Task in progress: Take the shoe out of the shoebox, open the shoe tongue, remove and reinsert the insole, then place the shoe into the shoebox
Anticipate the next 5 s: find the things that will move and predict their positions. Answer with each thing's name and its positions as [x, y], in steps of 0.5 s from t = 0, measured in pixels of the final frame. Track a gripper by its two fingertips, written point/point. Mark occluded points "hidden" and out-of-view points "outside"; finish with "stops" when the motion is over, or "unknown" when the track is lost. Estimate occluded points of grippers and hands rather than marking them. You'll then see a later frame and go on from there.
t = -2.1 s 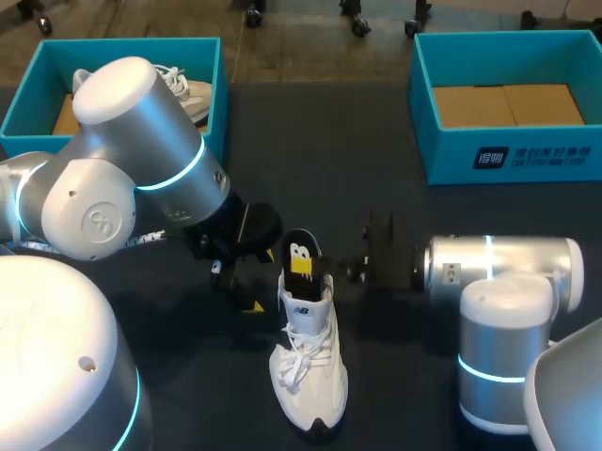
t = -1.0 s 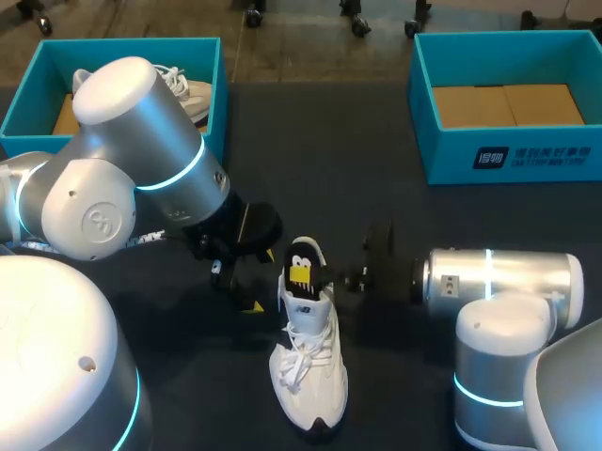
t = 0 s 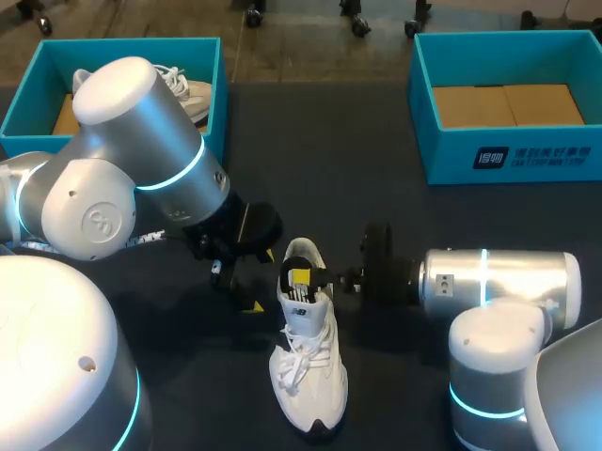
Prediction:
robot's left gripper: [266, 266]/[258, 309] [266, 266]/[258, 309] [266, 266]/[258, 309] [266, 266]/[257, 309] [258, 259]/[252, 302] [238, 252]/[234, 294] [225, 235]/[222, 277] [215, 224]/[202, 266] [196, 200]/[169, 240] [163, 160]/[126, 193] [134, 134]/[93, 163]
robot's right gripper: [292, 278]/[293, 278] [295, 266]/[298, 266] [294, 272]/[295, 272] [294, 267]/[304, 263] [306, 241]/[323, 238] [321, 217]/[338, 219] [326, 187]/[356, 196] [326, 181]/[364, 186] [305, 186]/[351, 196] [307, 193]/[347, 201] [290, 208]/[311, 211]

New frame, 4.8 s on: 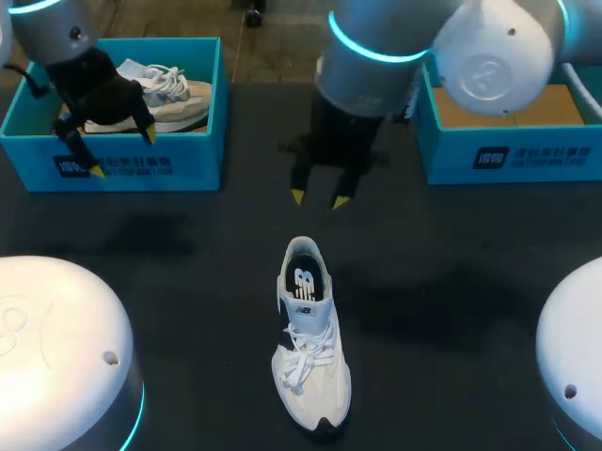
robot's left gripper: [145, 144]/[105, 174] [128, 125]/[85, 153] stops
robot's right gripper: [300, 201]/[328, 205] [292, 222]/[293, 222] [295, 220]/[295, 220] [294, 256]/[294, 256] [295, 258]/[295, 258] [298, 273]/[298, 273] [313, 275]/[313, 275] [317, 282]/[317, 282] [322, 283]/[322, 283] [318, 290]/[318, 290] [311, 281]/[311, 281]

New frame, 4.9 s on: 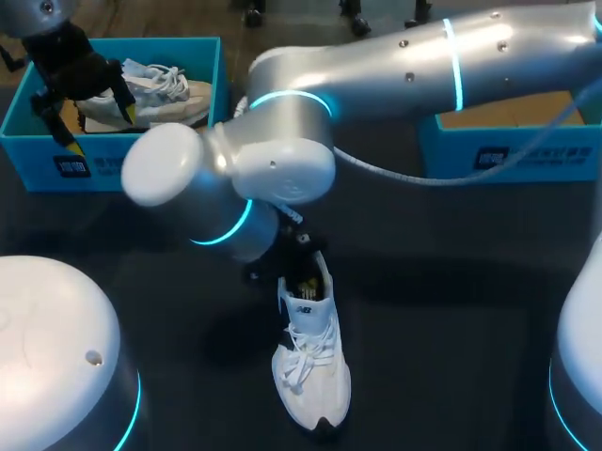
robot's right gripper: [313, 284]/[313, 284] [314, 285]/[314, 285] [313, 294]/[313, 294] [299, 285]/[299, 285] [297, 306]/[297, 306] [297, 300]/[297, 300] [303, 299]/[303, 299] [305, 301]/[309, 301] [286, 310]/[327, 303] [275, 315]/[328, 305] [274, 320]/[328, 311]

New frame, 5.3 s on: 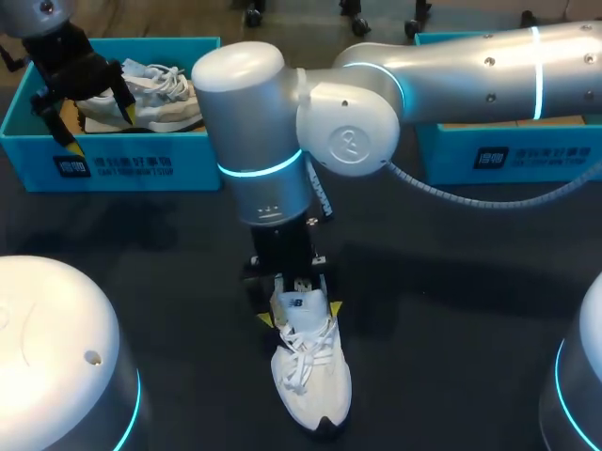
robot's right gripper: [275, 324]/[330, 316] [273, 338]/[329, 328] [273, 360]/[332, 351] [272, 384]/[323, 373] [293, 357]/[317, 351] [303, 333]/[321, 329] [309, 317]/[322, 314] [304, 300]/[316, 295] [308, 290]/[320, 284] [280, 273]/[307, 237] [286, 280]/[295, 229]

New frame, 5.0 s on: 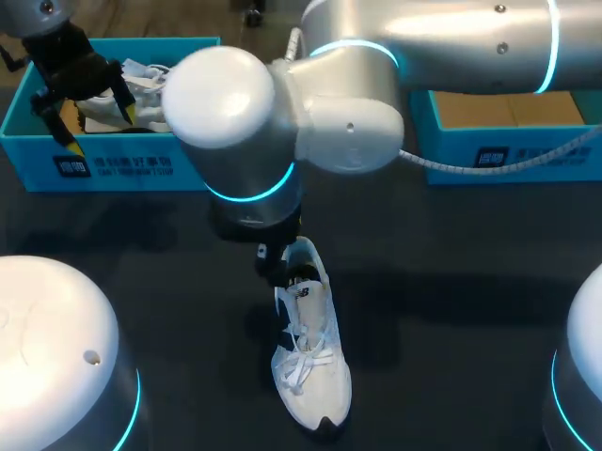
white sneaker: [310, 336] [310, 336] [310, 336] [309, 337] [307, 337] [305, 337] [313, 315] [321, 293] [347, 256] [384, 230] [447, 179]
black insole: [309, 338] [309, 338] [309, 338] [308, 339] [306, 339] [305, 339] [313, 317] [321, 295] [347, 258] [384, 232] [447, 181]
robot's right gripper: [286, 280]/[295, 229] [303, 272]/[296, 224] [302, 266]/[294, 222] [302, 271]/[294, 230] [299, 264]/[296, 248] [298, 260]/[297, 254] [302, 230]/[301, 224] [306, 225]/[305, 218] [348, 170]/[347, 163] [366, 160]/[365, 153] [422, 105]/[420, 98]

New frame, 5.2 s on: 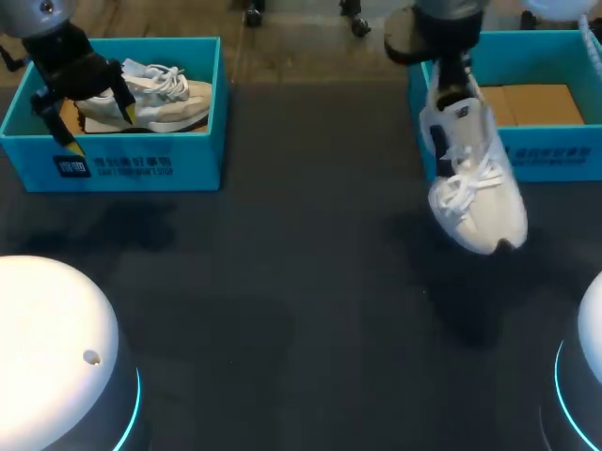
white sneaker: [472, 158] [495, 140] [542, 84] [555, 57] [565, 45] [556, 43] [541, 44] [522, 43] [510, 44] [515, 51] [516, 58]
black insole: [472, 161] [495, 143] [542, 88] [553, 64] hidden hidden hidden hidden hidden hidden hidden
robot's right gripper: [445, 86]/[442, 79] [475, 70]/[472, 63] [519, 16]/[516, 10] [520, 1]/outside outside outside outside [584, 18]/[589, 14] [587, 22]/[594, 19] [592, 44]/[599, 42] [592, 52]/[599, 50]

